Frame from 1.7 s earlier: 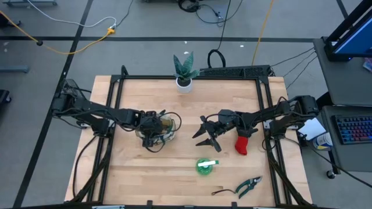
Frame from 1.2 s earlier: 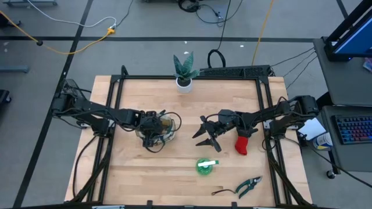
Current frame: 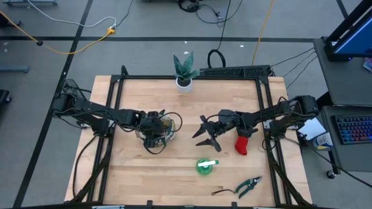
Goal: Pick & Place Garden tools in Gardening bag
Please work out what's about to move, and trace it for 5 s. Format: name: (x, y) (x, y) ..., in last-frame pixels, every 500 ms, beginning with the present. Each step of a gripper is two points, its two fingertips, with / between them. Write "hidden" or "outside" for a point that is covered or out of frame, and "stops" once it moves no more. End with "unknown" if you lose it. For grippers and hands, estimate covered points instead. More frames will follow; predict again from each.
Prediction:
robot's left gripper: (161, 130)/(160, 135) (166, 129)/(165, 134) (172, 126)/(171, 131) (175, 124)/(174, 129) stops
robot's right gripper: (195, 145)/(192, 138) (199, 143)/(196, 136) (209, 148)/(205, 141) (221, 161)/(216, 155) (231, 176)/(225, 170) (240, 185)/(233, 179) (241, 190)/(236, 185) (243, 195)/(239, 189) (241, 192)/(237, 186) (242, 189)/(239, 183) (241, 188)/(238, 182)

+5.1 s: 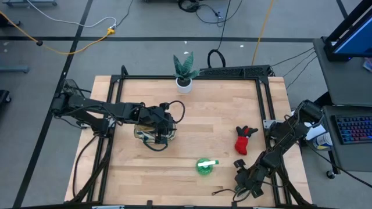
green pruning shears: (248, 186) (246, 184) (242, 184) (238, 186) (239, 186) (239, 174) (232, 160) (226, 148) (220, 135) (211, 123) (208, 119)
robot's left gripper: (177, 123)/(177, 129) (177, 123)/(177, 129) (177, 123)/(177, 129) (177, 123)/(177, 129) (177, 123)/(177, 129) (179, 123)/(179, 128) (181, 122)/(181, 128) (181, 122)/(181, 128) (181, 122)/(181, 128) (182, 121)/(182, 127) (185, 118)/(185, 124)
robot's right gripper: (240, 186)/(238, 181) (237, 183)/(236, 181) (234, 185)/(233, 183) (229, 188)/(228, 186) (233, 188)/(231, 186) (232, 175)/(231, 172) (225, 158)/(224, 156) (221, 147)/(220, 144) (215, 132)/(215, 129) (204, 116)/(204, 114) (202, 112)/(202, 110)

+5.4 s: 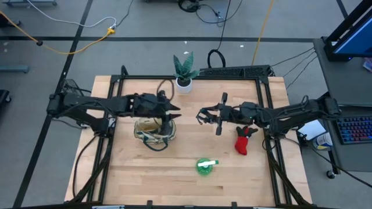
green pruning shears: (208, 118) (206, 120) (203, 121) (196, 120) (186, 120) (178, 121) stops
robot's left gripper: (180, 110)/(181, 115) (165, 103)/(166, 109) (159, 101)/(159, 107) (158, 102)/(159, 108) (158, 102)/(159, 108) (156, 105)/(157, 110) (157, 104)/(158, 109) (167, 115)/(167, 120) (167, 117)/(167, 122) (165, 120)/(163, 128) (168, 120)/(166, 127)
robot's right gripper: (202, 111)/(202, 109) (202, 111)/(202, 109) (196, 114)/(196, 111) (189, 112)/(190, 110) (179, 113)/(180, 111) (171, 115)/(171, 113) stops

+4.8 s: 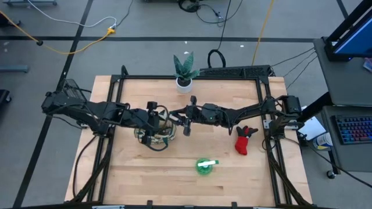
green pruning shears: (176, 120) (176, 121) (177, 122) (177, 122) (177, 122) (176, 121) (169, 118) (162, 116) (157, 118) (156, 118) (153, 119)
robot's left gripper: (166, 121)/(165, 129) (169, 119)/(168, 127) (173, 121)/(172, 128) (173, 122)/(172, 125) (172, 122)/(172, 124) (171, 119)/(171, 121) (165, 118)/(165, 120) (157, 118)/(157, 120) (153, 118)/(154, 120) (153, 120)/(153, 122) (150, 121)/(151, 123)

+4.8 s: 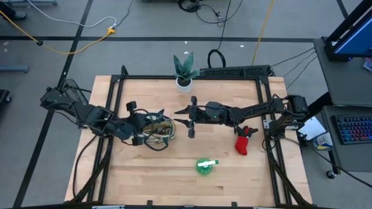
green pruning shears: (154, 119) (152, 120) (151, 121) (152, 123) (153, 125) (153, 125) (152, 128) (151, 128) (150, 128) (150, 128) hidden
robot's left gripper: (152, 120)/(152, 122) (148, 123)/(148, 124) (147, 125)/(147, 127) (148, 125)/(148, 127) (152, 124)/(153, 126) (154, 126)/(155, 127) (152, 129)/(153, 131) (149, 130)/(150, 132) (147, 129)/(148, 131) stops

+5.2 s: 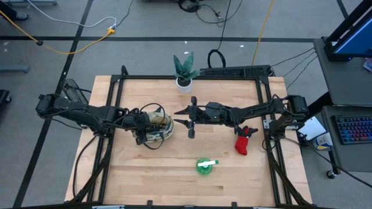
robot's left gripper: (148, 126)/(149, 131) (150, 125)/(151, 130) (152, 124)/(153, 129) (160, 121)/(161, 127) (164, 118)/(165, 124) (167, 117)/(167, 123) stops
robot's right gripper: (174, 119)/(175, 114) (176, 121)/(176, 116) (177, 128)/(177, 122) (180, 130)/(181, 122) (187, 132)/(188, 124) (196, 133)/(198, 126) (208, 132)/(212, 125) (218, 132)/(223, 127) (226, 134)/(231, 129) (230, 137)/(236, 132) (235, 141)/(241, 137)

